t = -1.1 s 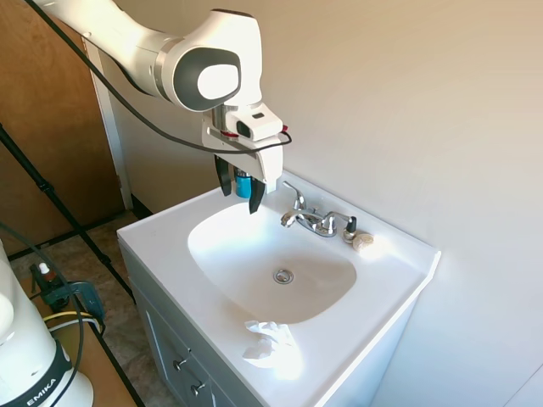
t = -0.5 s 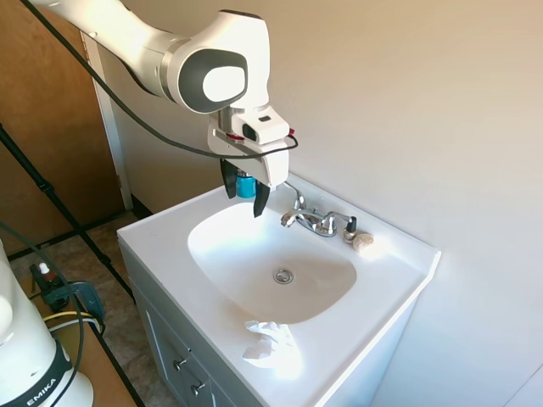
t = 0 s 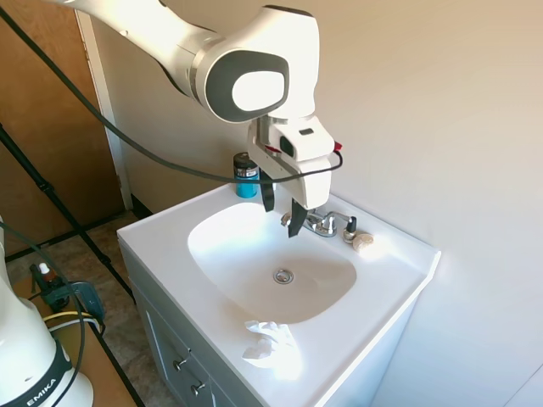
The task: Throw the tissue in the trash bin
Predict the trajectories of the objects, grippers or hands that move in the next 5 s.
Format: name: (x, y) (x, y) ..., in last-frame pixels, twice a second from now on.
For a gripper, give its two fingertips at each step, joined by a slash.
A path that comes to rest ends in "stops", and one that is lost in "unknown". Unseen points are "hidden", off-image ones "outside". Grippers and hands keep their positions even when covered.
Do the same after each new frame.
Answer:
crumpled white tissue: (270, 344) (270, 344) (270, 344) (266, 345) (264, 338) (267, 331) (271, 302) (241, 232) (199, 180) (168, 164) (157, 173)
gripper: (294, 235)/(272, 211) (307, 298)/(286, 266) (294, 350)/(274, 312) (284, 364)/(265, 327) (279, 356)/(263, 326) (278, 347)/(269, 330) (277, 314)/(276, 311) (254, 234)/(254, 234) (199, 182)/(199, 182) (176, 161)/(176, 161) (161, 183)/(161, 183)

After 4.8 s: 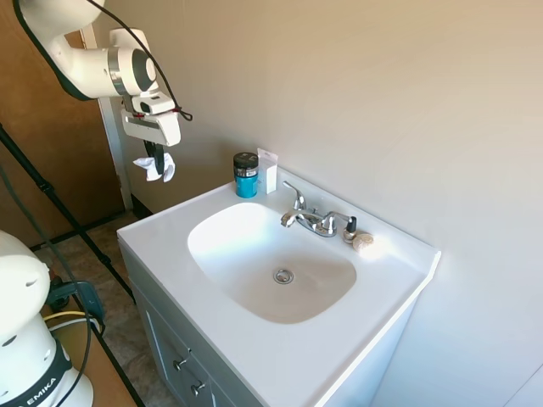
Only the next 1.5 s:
crumpled white tissue: (155, 167) (161, 182) (160, 185) hidden
gripper: (161, 172)/(161, 172) (166, 187)/(166, 187) (166, 190)/(163, 189) (167, 191)/(158, 188)

